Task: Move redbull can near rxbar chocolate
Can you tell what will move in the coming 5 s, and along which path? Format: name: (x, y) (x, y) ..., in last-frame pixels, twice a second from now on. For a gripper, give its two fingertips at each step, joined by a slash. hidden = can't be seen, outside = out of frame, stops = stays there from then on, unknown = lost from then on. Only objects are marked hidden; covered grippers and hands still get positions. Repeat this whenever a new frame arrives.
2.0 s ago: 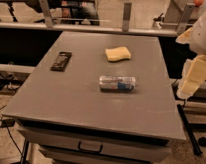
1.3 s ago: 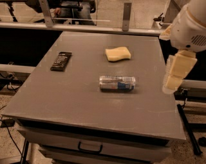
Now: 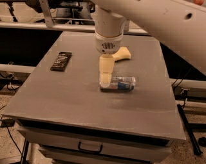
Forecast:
silver and blue Red Bull can: (117, 83) (117, 83) (117, 83) (117, 82) (117, 79) (120, 68) (120, 65) (115, 53) (113, 41) (106, 32) (87, 25)
robot gripper: (105, 86)/(105, 45) (105, 91)/(106, 53) (107, 94)/(109, 58) (107, 91)/(109, 64) (107, 85)/(108, 71) (109, 73)/(111, 60) (109, 70)/(111, 56) (104, 58)/(106, 44) (102, 44)/(104, 31) (96, 33)/(97, 20) (78, 22)/(80, 10)

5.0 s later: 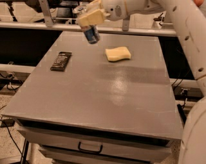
silver and blue Red Bull can: (87, 25) (75, 21) (68, 23) (63, 27) (63, 31) (63, 34) (65, 39) (70, 41) (71, 45) (70, 48) (70, 49)
robot gripper: (78, 22)/(80, 10) (65, 17)/(68, 5) (59, 18)/(63, 8) (55, 21)/(60, 12) (56, 25)/(60, 16) (56, 29)/(60, 20) (57, 33)/(61, 25) (63, 37)/(67, 29) (64, 41)/(67, 32) (62, 44)/(66, 35) (61, 49)/(70, 33)

